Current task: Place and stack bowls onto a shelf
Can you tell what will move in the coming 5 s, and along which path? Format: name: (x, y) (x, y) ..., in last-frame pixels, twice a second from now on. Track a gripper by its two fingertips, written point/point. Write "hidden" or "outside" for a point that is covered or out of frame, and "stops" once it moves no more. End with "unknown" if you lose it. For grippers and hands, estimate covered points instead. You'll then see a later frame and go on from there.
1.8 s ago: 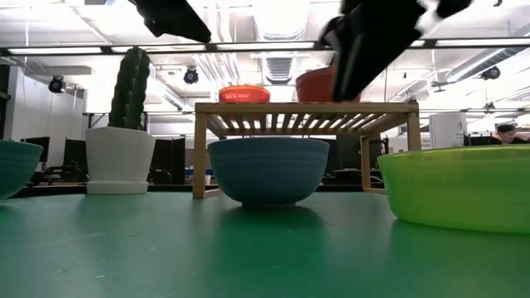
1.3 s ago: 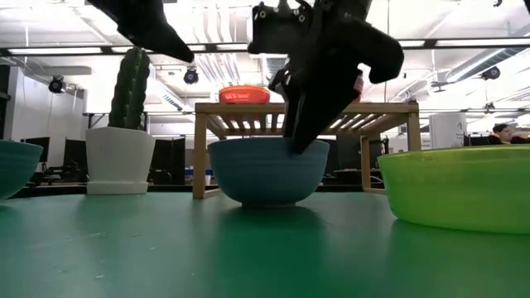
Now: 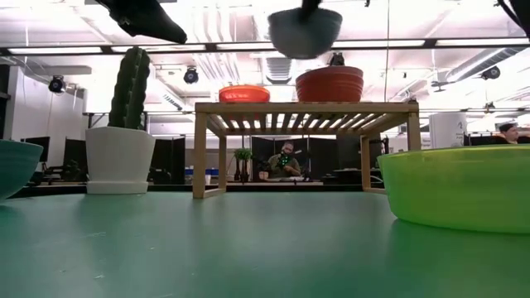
blue bowl: (305, 33) (318, 51) (329, 65) (329, 65) (330, 73) stops
robot's left gripper: (185, 39)/(185, 36) (185, 39)/(185, 37) (185, 40)/(185, 37) (185, 40)/(185, 38) (185, 40)/(185, 38) (185, 41)/(184, 38) (185, 40)/(185, 38) (186, 46)/(187, 42) (130, 107)/(132, 100) (6, 125)/(7, 126) (6, 156)/(9, 158)
robot's right gripper: (307, 17)/(307, 17) (321, 48)/(321, 48) (321, 48)/(321, 49) (309, 33)/(309, 34) (310, 55)/(310, 55) (327, 40)/(327, 40) (348, 48)/(348, 48) (369, 15)/(369, 15) (387, 51)/(387, 51) (384, 66)/(384, 66) (383, 71)/(383, 71)

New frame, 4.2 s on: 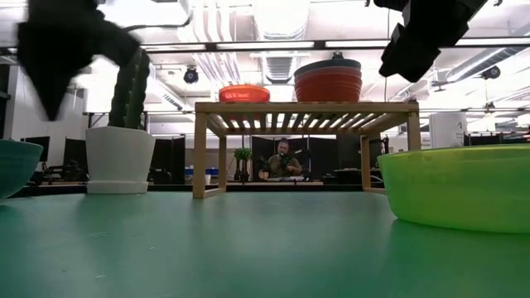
teal bowl: (7, 169) (9, 170) (12, 171) (61, 135) (248, 2) (301, 2) (312, 32) (322, 56) (327, 68) stops
robot's left gripper: (54, 122)/(57, 121) (4, 128)/(6, 130) (11, 159)/(14, 160) (61, 110)/(61, 110) outside outside (312, 23)/(312, 23) (325, 37)/(326, 36) (325, 27)/(329, 25) (311, 51)/(314, 50) (315, 42)/(318, 42)
robot's right gripper: (385, 63)/(385, 63) (383, 67)/(383, 67) (386, 69)/(386, 69) (429, 46)/(429, 46) (452, 13)/(452, 13) (459, 14)/(458, 14) (460, 18)/(460, 18) (461, 21)/(461, 22) (460, 20)/(460, 20) (459, 18)/(459, 18) (457, 12)/(456, 12)

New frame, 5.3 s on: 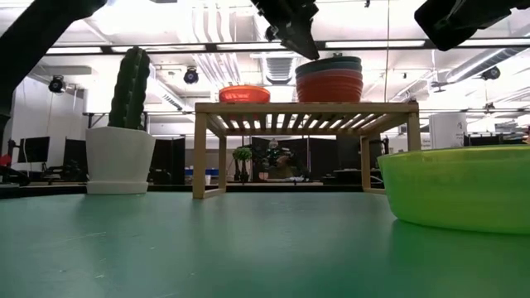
lime green bowl: (472, 189) (472, 189) (472, 189) (472, 189) (471, 189) (414, 168) (360, 146) (332, 131) (304, 115) (281, 100) (261, 84)
robot's left gripper: (314, 55)/(317, 54) (302, 26)/(303, 24) (273, 21)/(272, 16) (241, 54)/(241, 50) (251, 64)/(251, 60) (283, 79)/(286, 73) (310, 110)/(325, 101) (323, 109)/(324, 108) (302, 106)/(302, 106) (253, 50)/(253, 50) (235, 45)/(235, 45)
robot's right gripper: (456, 12)/(456, 12) (434, 16)/(434, 16) (424, 54)/(424, 54) (419, 81)/(411, 92) (433, 173)/(427, 175) (385, 135)/(385, 135) (355, 111)/(355, 111) (350, 104)/(350, 103) (347, 77)/(349, 77) (373, 18)/(372, 23) (384, 27)/(382, 31)

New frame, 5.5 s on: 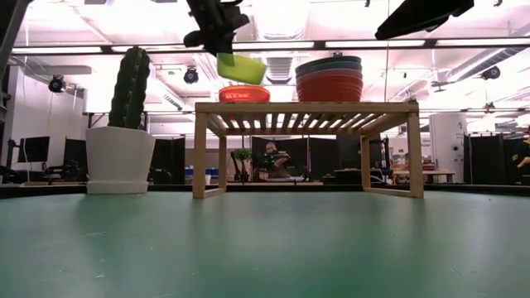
lime green bowl: (241, 69) (242, 77) (244, 85) (245, 90) stops
yellow bowl: hidden hidden hidden hidden hidden hidden hidden hidden (499, 135) (338, 43) (253, 36)
robot's left gripper: (232, 66)/(232, 66) (232, 73)/(235, 73) (229, 73)/(231, 73) (226, 80)/(226, 80) (244, 57)/(244, 57) (232, 21)/(232, 21) (213, 16)/(213, 16) (214, 22)/(214, 22) (214, 23)/(214, 23) (209, 19)/(209, 19) outside
robot's right gripper: (384, 27)/(382, 32) (384, 27)/(382, 32) (384, 27)/(382, 32) (384, 27)/(382, 31) (388, 34)/(386, 40) (415, 25)/(412, 45) outside outside outside outside outside

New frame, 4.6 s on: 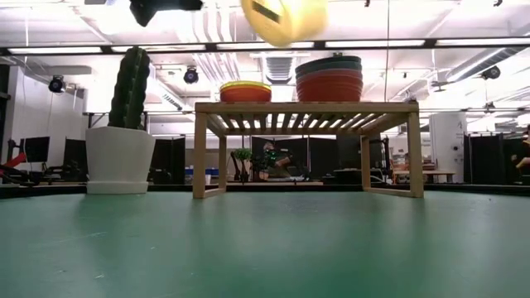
yellow bowl: (284, 12) (245, 41) (246, 74) (246, 83) stops
robot's left gripper: (202, 7)/(202, 7) outside outside outside outside (154, 7)/(154, 7) (139, 31)/(139, 31) (130, 34)/(130, 34) (131, 43)/(131, 43) (130, 59)/(130, 59) (133, 66)/(133, 66)
robot's right gripper: outside (246, 6)/(246, 6) (259, 68)/(259, 68) (260, 70)/(259, 68) (269, 53)/(269, 52) (284, 29)/(283, 31) (348, 39)/(345, 41) (402, 52)/(398, 54) (431, 57)/(427, 58) (431, 76)/(427, 77) (435, 73)/(430, 74)

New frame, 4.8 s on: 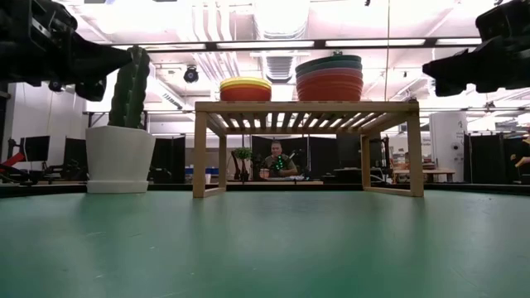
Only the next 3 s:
robot's left gripper: (130, 56)/(130, 56) (135, 66)/(135, 66) stops
robot's right gripper: (434, 74)/(430, 75) (448, 63)/(442, 64) stops

